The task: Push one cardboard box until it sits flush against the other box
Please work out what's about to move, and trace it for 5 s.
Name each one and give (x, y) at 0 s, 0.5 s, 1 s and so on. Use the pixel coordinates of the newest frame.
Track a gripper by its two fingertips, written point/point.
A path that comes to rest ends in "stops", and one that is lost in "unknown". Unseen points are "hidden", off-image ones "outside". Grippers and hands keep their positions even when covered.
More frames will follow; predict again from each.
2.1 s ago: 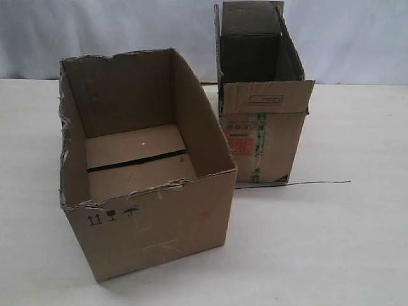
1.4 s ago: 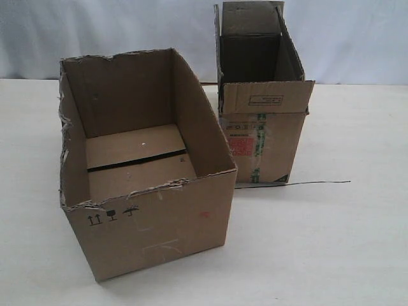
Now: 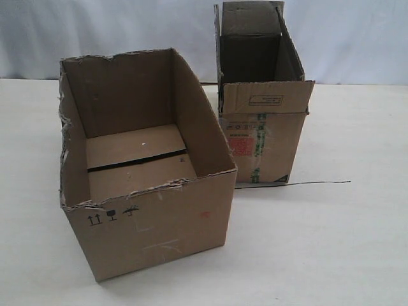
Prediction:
wide cardboard box with torn edges: (146, 162) (146, 162) (146, 162) (146, 162) (146, 162) (146, 160) (144, 154) (139, 139) (135, 131) (135, 129) (137, 122)
robot's left gripper: outside outside outside outside (51, 220)/(51, 220) (116, 262)/(116, 262) (126, 207)/(126, 207) (129, 162)/(129, 162) (118, 134)/(118, 134) (144, 193)/(144, 193) (151, 167)/(151, 167)

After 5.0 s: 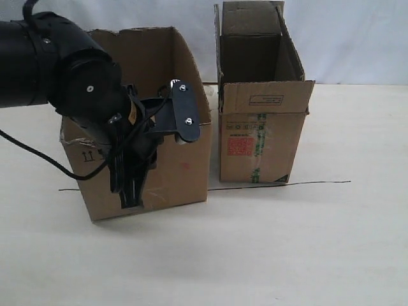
wide cardboard box with torn edges: (137, 122) (136, 115) (134, 108) (133, 103) (133, 103) (133, 103) (135, 103) (146, 100) (159, 100) stops
narrow cardboard box with red label: (261, 98) (261, 98) (261, 98) (261, 98) (261, 98) (261, 98) (261, 98) (263, 97) (272, 96) (268, 98) (268, 98)
robot's left gripper: (151, 167)/(151, 167) (141, 140)/(141, 140) (144, 130)/(144, 130) outside outside (55, 72)/(55, 72) (69, 82)/(69, 82) (93, 64)/(93, 64) (110, 66)/(110, 66) (56, 40)/(56, 40) (9, 61)/(9, 61)

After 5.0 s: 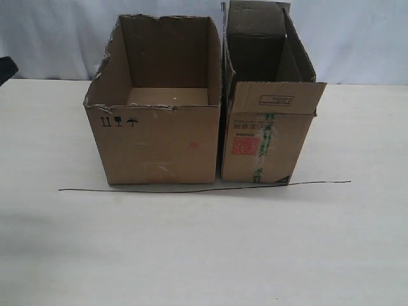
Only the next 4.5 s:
robot's left gripper: (9, 61)/(9, 61) outside outside outside outside outside outside stops

